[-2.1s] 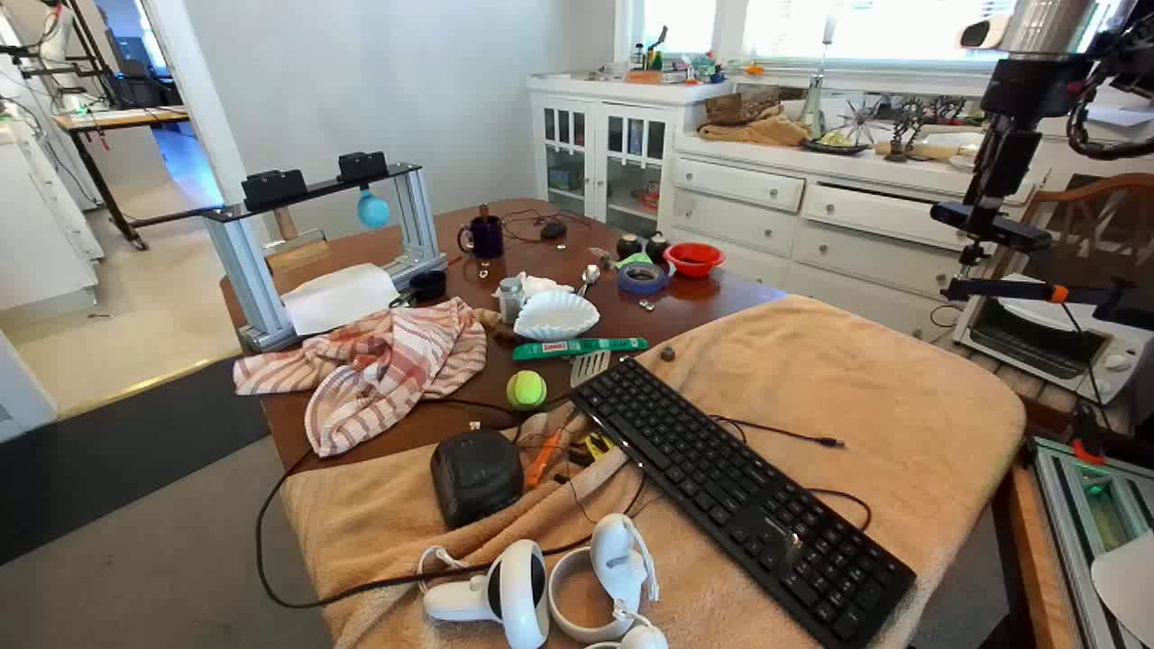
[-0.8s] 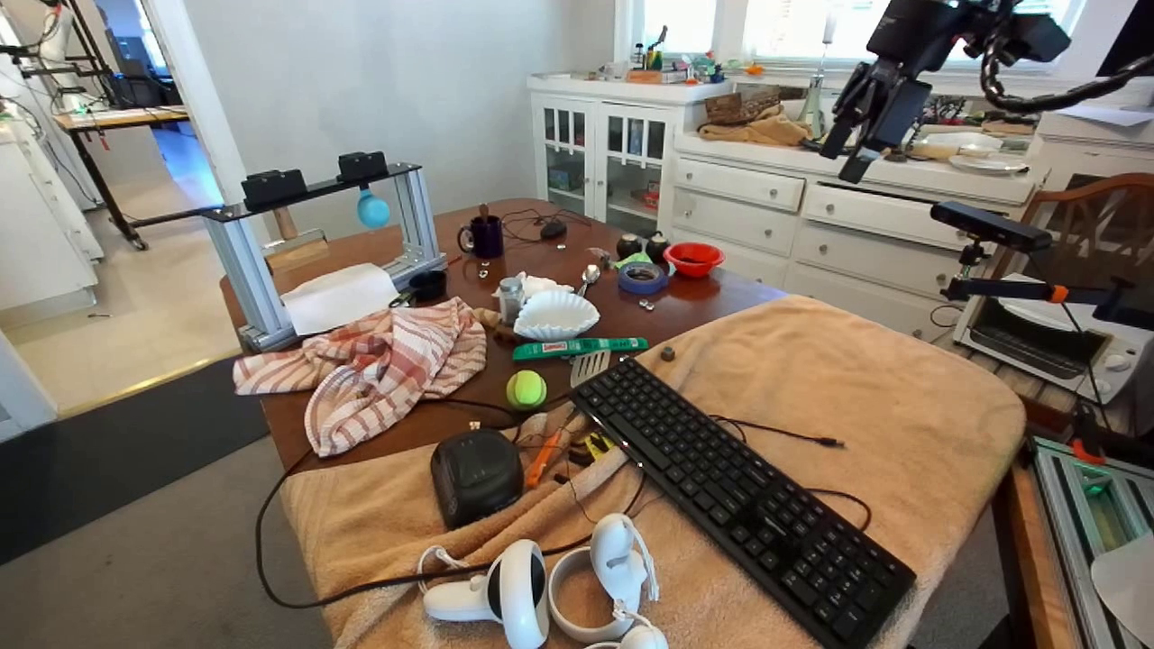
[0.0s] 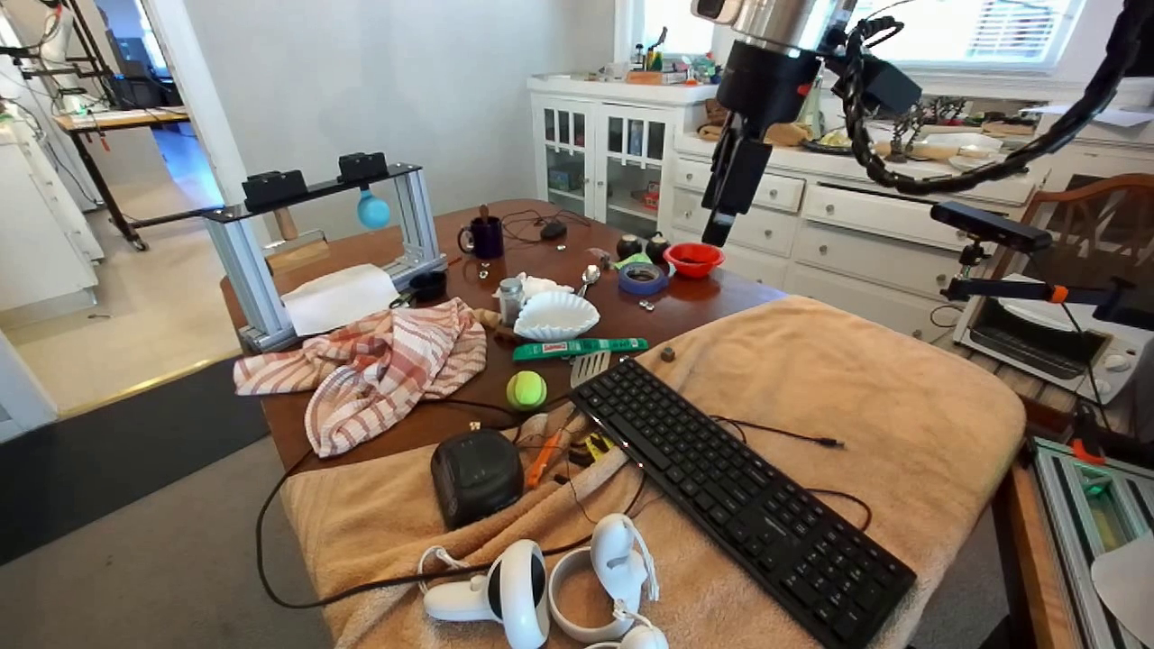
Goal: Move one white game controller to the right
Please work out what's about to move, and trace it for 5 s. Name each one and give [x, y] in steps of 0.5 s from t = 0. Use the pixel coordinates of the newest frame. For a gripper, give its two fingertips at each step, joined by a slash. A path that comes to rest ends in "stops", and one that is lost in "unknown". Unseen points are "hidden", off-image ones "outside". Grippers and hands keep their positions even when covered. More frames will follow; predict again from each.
gripper: [709, 207]/[713, 240] [723, 261]/[701, 301] [722, 259]/[697, 297] [694, 340]/[653, 386] [703, 438]/[653, 495] [682, 468]/[631, 526] [684, 488]/[629, 544] [680, 527]/[632, 576] [670, 549]/[635, 586] [652, 568]/[635, 588] [646, 586]/[642, 590]

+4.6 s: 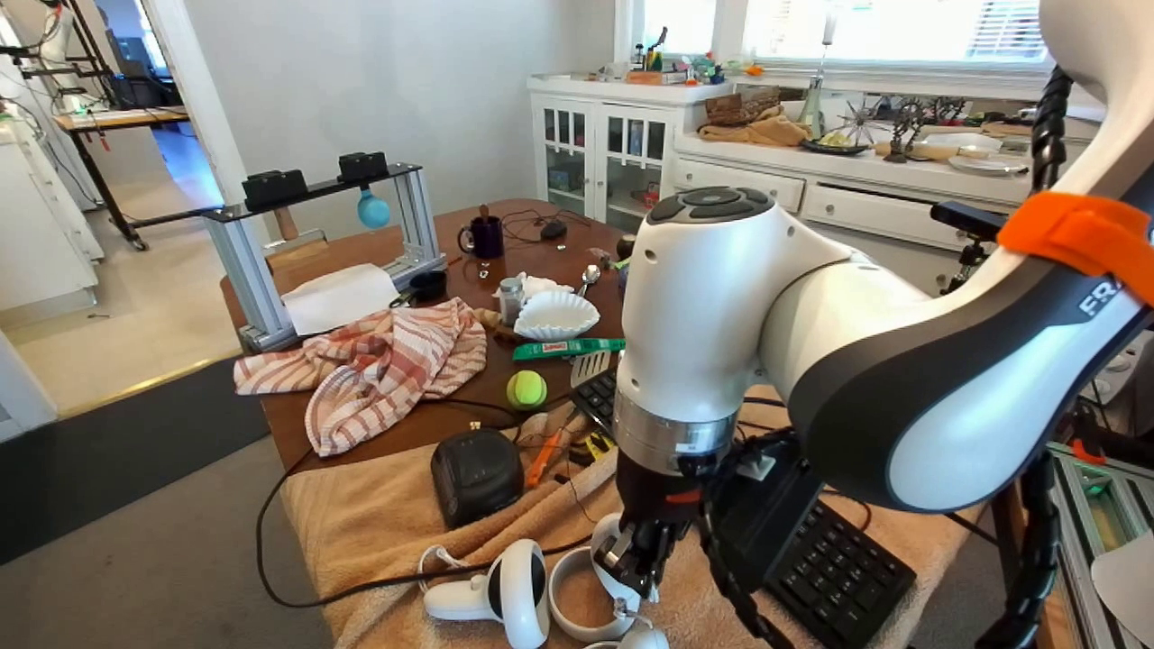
white game controller: [604, 577] [604, 577] [636, 559] [663, 467] [691, 373] [744, 348] [783, 348] [811, 351] [816, 365] [811, 379] [811, 379]
gripper: [649, 575]/[638, 588] [647, 590]/[643, 594] [651, 502]/[646, 505] [671, 371]/[666, 371] [715, 307]/[710, 306] [781, 293]/[778, 292] [824, 280]/[821, 278] [838, 285]/[836, 284] [844, 321]/[841, 320] [841, 344]/[835, 342] [864, 308]/[834, 307]

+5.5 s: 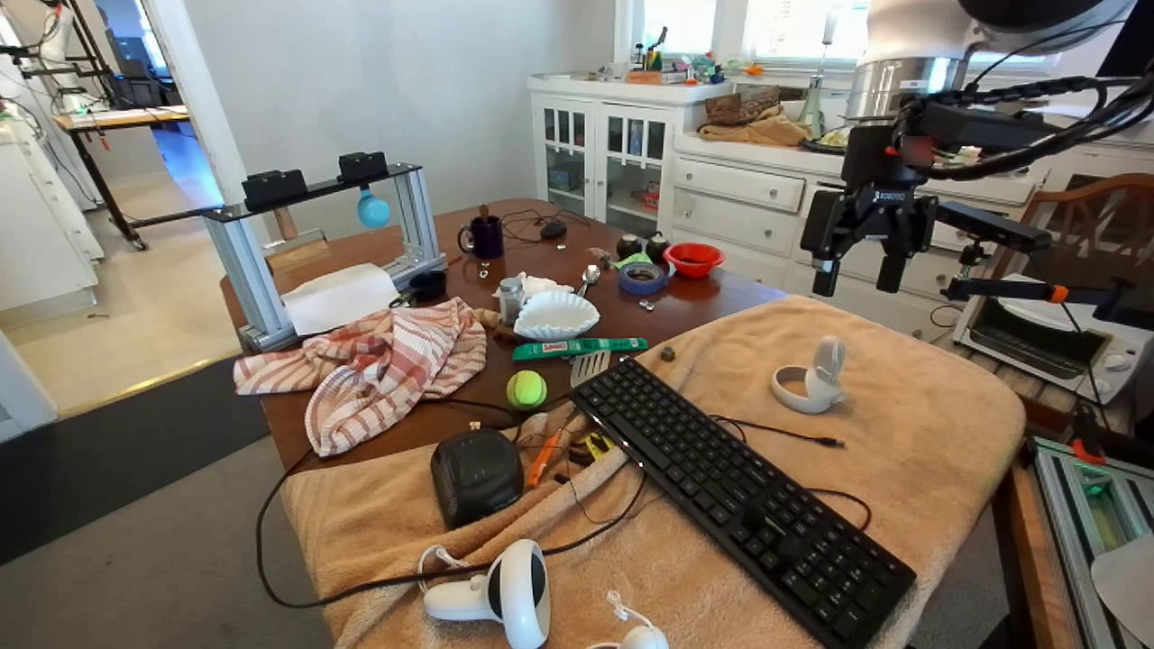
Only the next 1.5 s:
gripper: [884, 291]/[825, 296] [886, 264]/[837, 295] [820, 257]/[774, 287] [739, 296]/[692, 323]

